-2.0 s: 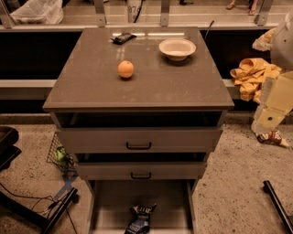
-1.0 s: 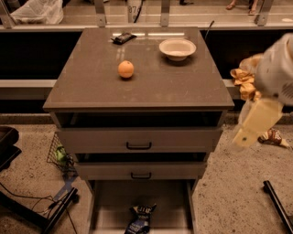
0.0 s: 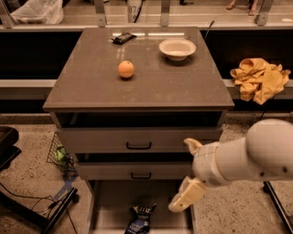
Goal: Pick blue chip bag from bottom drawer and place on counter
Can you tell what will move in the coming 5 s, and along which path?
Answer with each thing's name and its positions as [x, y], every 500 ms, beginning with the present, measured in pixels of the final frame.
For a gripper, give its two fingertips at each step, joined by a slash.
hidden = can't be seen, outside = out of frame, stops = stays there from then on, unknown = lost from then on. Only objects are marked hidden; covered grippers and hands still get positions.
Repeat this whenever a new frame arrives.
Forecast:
robot gripper with cream fingers: [170, 208]/[185, 141] [159, 208]/[177, 147] [149, 209]/[169, 152] [145, 214]/[166, 162] [155, 229]/[173, 179] [162, 230]/[177, 183] [162, 232]/[176, 190] [159, 232]/[170, 194] [152, 232]/[161, 199] [144, 232]/[152, 200] [137, 232]/[145, 198]

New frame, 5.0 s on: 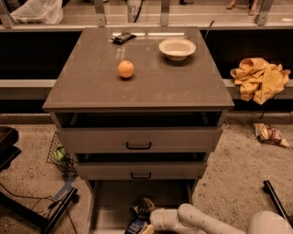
blue chip bag: [140, 221] [140, 221] [139, 222] [138, 223] [137, 224] [137, 222] [138, 220] [149, 217] [160, 215] [167, 211] [169, 209]
robot gripper with cream fingers: [137, 232]/[145, 198] [134, 232]/[142, 198] [132, 232]/[140, 201] [131, 228]/[136, 208] [130, 223]/[134, 212] [132, 221]/[135, 212] [135, 216]/[136, 210] [146, 210]/[147, 205] [158, 207]/[158, 202] [165, 202]/[165, 197] [167, 199]/[167, 194]

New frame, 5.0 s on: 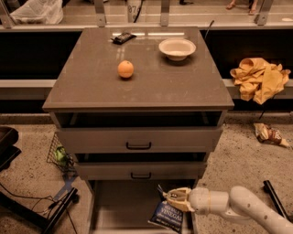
blue chip bag: [169, 209] [180, 198] [190, 187] [203, 168] [212, 149] [217, 140] [218, 134] [224, 100] [233, 46] [215, 45] [195, 60]
robot gripper with cream fingers: [167, 199]/[167, 194] [178, 186]/[178, 181] [189, 174]/[189, 168] [202, 152]/[203, 146] [212, 131]/[213, 125] [216, 121]/[217, 115] [217, 115]/[217, 109] [224, 79]/[225, 73] [235, 23]/[236, 18] [219, 23]/[220, 18] [202, 41]/[204, 37]

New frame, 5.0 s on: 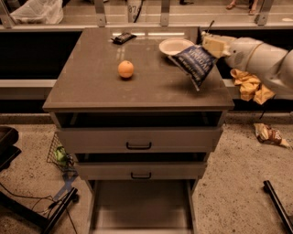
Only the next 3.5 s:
blue chip bag: [195, 60] [189, 61] [187, 63] [188, 67] [188, 71] stops
robot gripper with cream fingers: [202, 41]/[204, 37] [196, 42]/[198, 37] [191, 45]/[201, 37] [186, 48]/[208, 37] [180, 52]/[215, 37] [196, 43]/[232, 29] [225, 35]/[263, 22] [253, 37]/[291, 24]

